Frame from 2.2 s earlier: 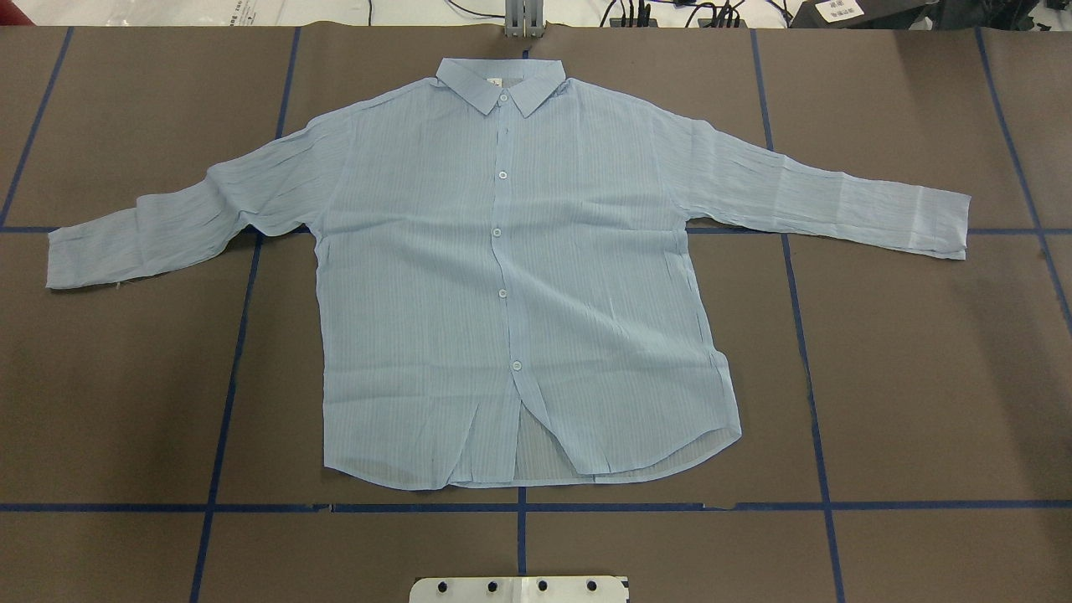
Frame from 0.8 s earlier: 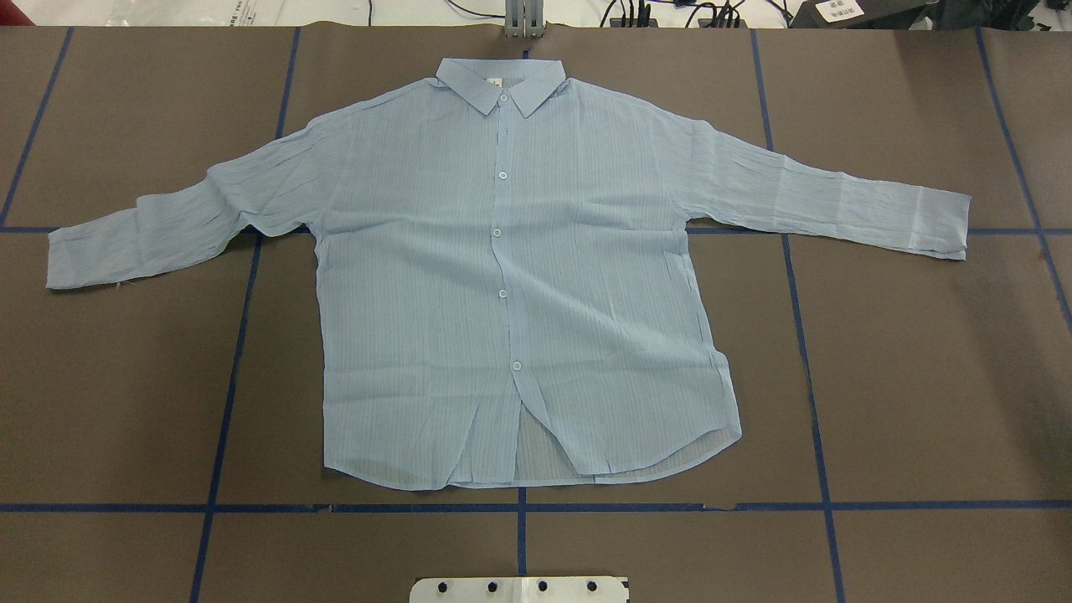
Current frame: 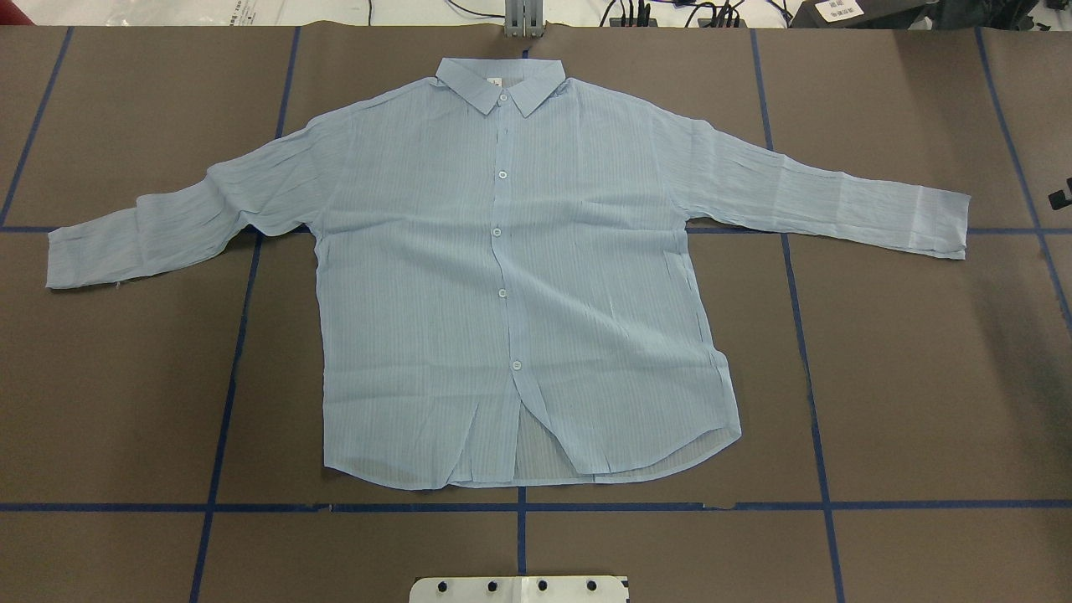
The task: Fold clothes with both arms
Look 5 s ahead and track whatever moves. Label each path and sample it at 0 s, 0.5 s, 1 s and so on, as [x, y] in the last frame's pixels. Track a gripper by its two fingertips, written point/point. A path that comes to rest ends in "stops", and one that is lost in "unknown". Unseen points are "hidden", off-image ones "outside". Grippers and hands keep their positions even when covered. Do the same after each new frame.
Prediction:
light blue button-up shirt: [511, 270] [511, 270] [511, 270] [511, 270] [511, 270] [512, 270] [513, 269] [510, 268] [500, 269] [486, 272] [477, 275]
robot's right gripper: [1022, 204]/outside [969, 229]/[1022, 224] [942, 241]/[993, 235] [936, 242]/[981, 236] [938, 245]/[982, 240] [943, 245]/[971, 242] [950, 241]/[952, 240] [929, 211]/[931, 211] [834, 149]/[836, 149] [651, 121]/[653, 121] [508, 124]/[510, 125]

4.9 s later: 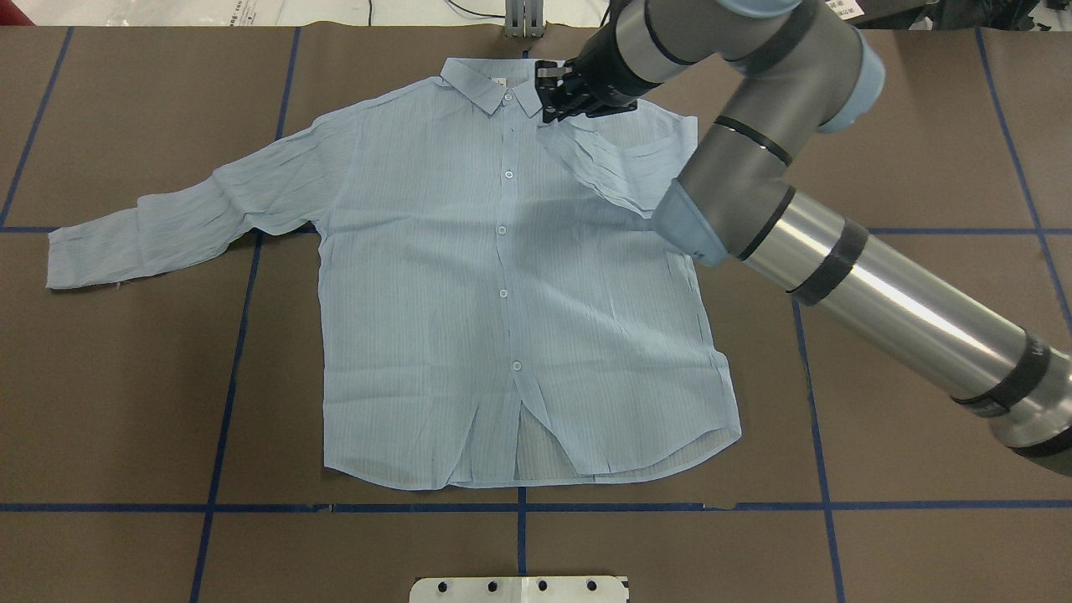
robot's left gripper: outside outside outside outside outside/[12, 169] [3, 229]/[57, 224] [23, 260]/[75, 251] [23, 279]/[69, 271] [32, 287]/[73, 281] [38, 287]/[70, 282] [49, 285]/[64, 283]
robot's right gripper: [543, 118]/[545, 118] [465, 148]/[468, 149] [404, 182]/[420, 182] [362, 179]/[422, 180] [423, 165]/[489, 168] [527, 168]/[593, 169] [589, 182]/[655, 177] stops

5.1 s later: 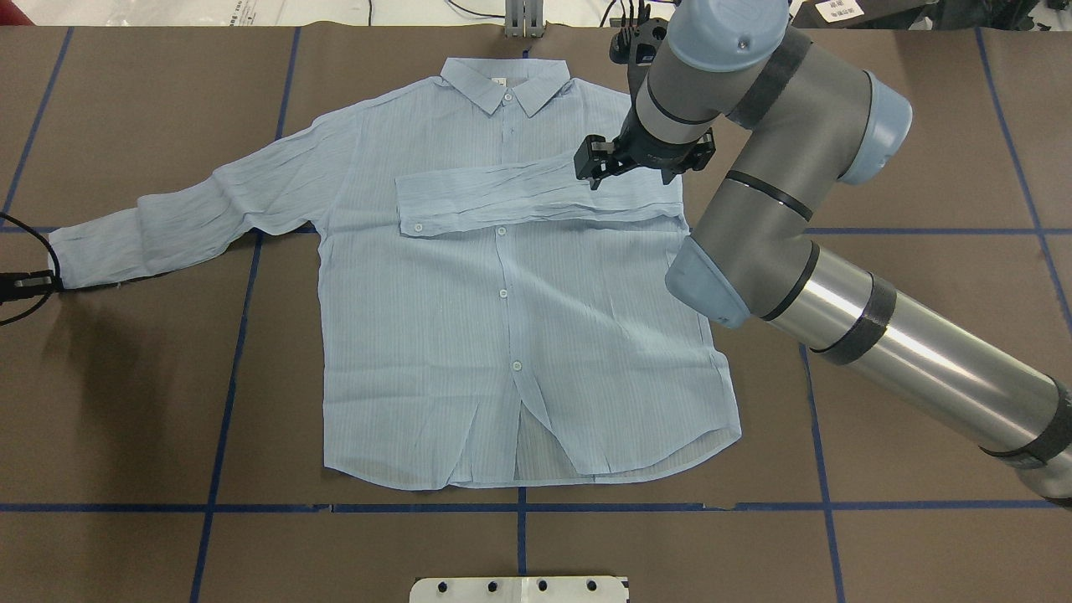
light blue button-up shirt: [474, 278] [478, 278] [489, 278] [499, 279] [509, 282] [515, 284] stops
robot's left gripper: [54, 285]/[60, 284] [69, 274]/[70, 274] [128, 220]/[129, 220] [243, 130]/[243, 130] [387, 87]/[387, 87] [486, 108]/[486, 108] [514, 146]/[514, 145] [552, 168]/[552, 167] [566, 198]/[589, 163] [521, 222]/[566, 177] [415, 264]/[470, 231]
robot's right gripper: [595, 184]/[661, 179] [614, 193]/[680, 187] [676, 208]/[740, 198] [752, 224]/[812, 205] [797, 230]/[855, 210] [806, 236]/[864, 216] [811, 238]/[868, 218] [815, 242]/[872, 223] [811, 240]/[868, 221] [792, 242]/[850, 226] [746, 293]/[803, 288]

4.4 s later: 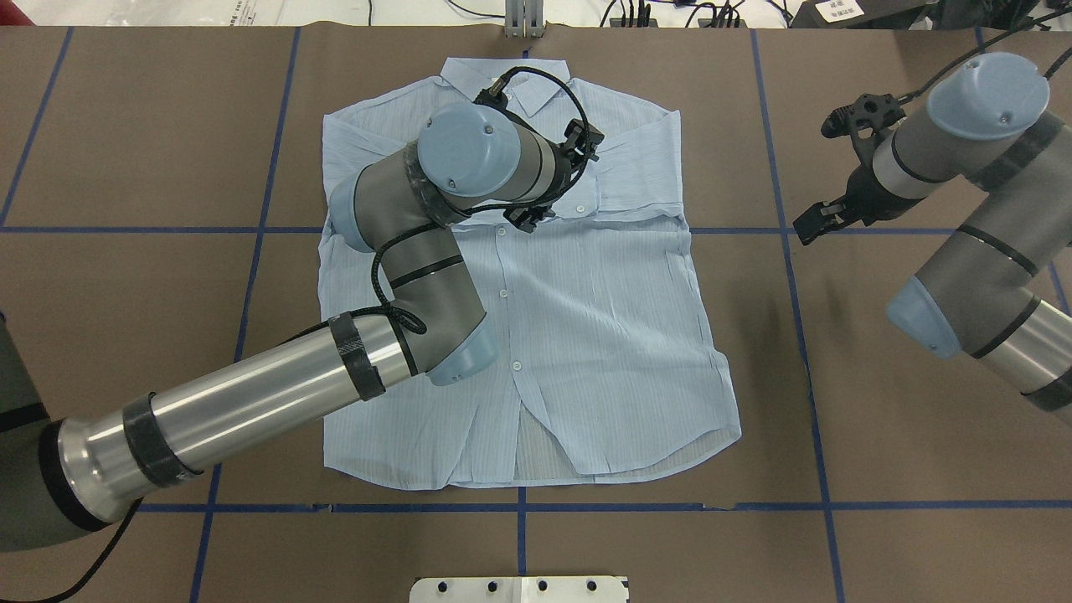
robot's left gripper: [531, 217]/[574, 170] [427, 259]/[481, 226] [379, 277]/[437, 245] [378, 280]/[436, 248] [378, 280]/[436, 249] [378, 282]/[436, 251] [372, 286]/[429, 256] [306, 361]/[365, 339] [306, 465]/[367, 444] [309, 482]/[368, 462] [308, 471]/[359, 454]
robot's right gripper: [797, 240]/[854, 224] [749, 281]/[806, 276] [715, 369]/[775, 368] [704, 411]/[762, 407] [716, 417]/[746, 415] [725, 418]/[740, 417] [733, 420]/[733, 420] [726, 418]/[726, 418] stops

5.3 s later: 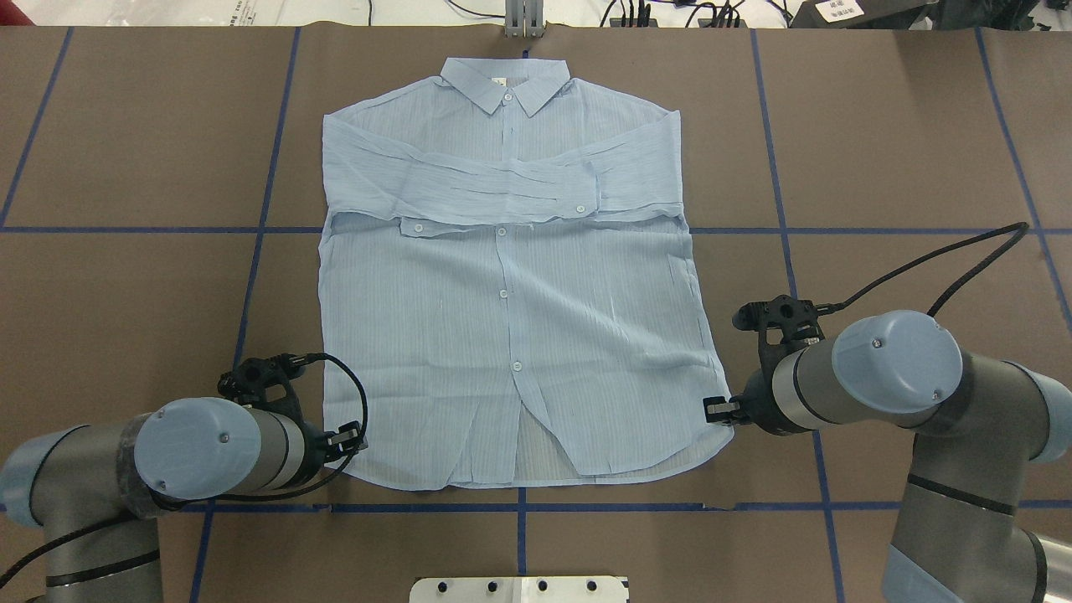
light blue button-up shirt: [516, 286] [516, 286] [516, 286] [516, 286] [516, 284] [516, 279] [516, 264] [513, 241] [501, 209] [504, 193] [501, 182]
robot's left gripper: [308, 462]/[354, 446] [310, 459]/[350, 445] [318, 460]/[353, 448] [323, 460]/[352, 450] [338, 450]/[338, 450] [330, 419]/[331, 419] [326, 396]/[326, 396] [313, 362]/[313, 362] [263, 265]/[263, 265] [289, 188]/[289, 188] [289, 116]/[290, 116]
robot's right gripper: [724, 417]/[724, 417] [726, 417]/[726, 417] [729, 417]/[729, 417] [729, 416]/[729, 416] [732, 403]/[732, 403] [742, 378]/[742, 378] [747, 360]/[747, 360] [750, 316]/[750, 316] [719, 246]/[719, 246] [708, 161]/[708, 161] [700, 112]/[700, 112]

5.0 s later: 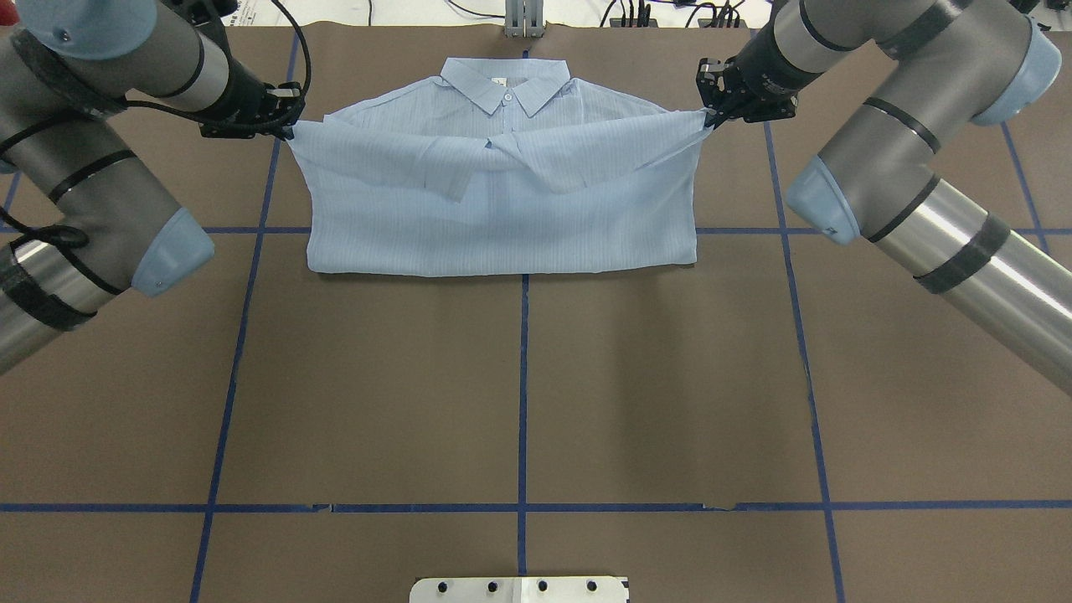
light blue button-up shirt: [501, 183] [501, 177] [501, 174] [502, 175] [503, 176] [503, 176] [503, 176] [503, 176] [556, 239] [624, 318] [690, 395]
robot's left gripper: [289, 117]/[289, 117] [312, 93]/[313, 93] [315, 95]/[316, 95] [306, 99]/[330, 88] [289, 100]/[341, 76] [288, 97]/[341, 73] [287, 97]/[340, 73] [285, 100]/[336, 76] [277, 106]/[328, 83] [272, 124]/[323, 100] [259, 141]/[312, 117]
robot's right gripper: [701, 113]/[701, 113] [683, 96]/[683, 96] [684, 96]/[684, 96] [672, 87]/[696, 95] [658, 118]/[712, 135] [662, 196]/[716, 209] [665, 225]/[703, 233] [685, 227]/[686, 227] [747, 261]/[747, 261] [808, 400]/[808, 400] outside

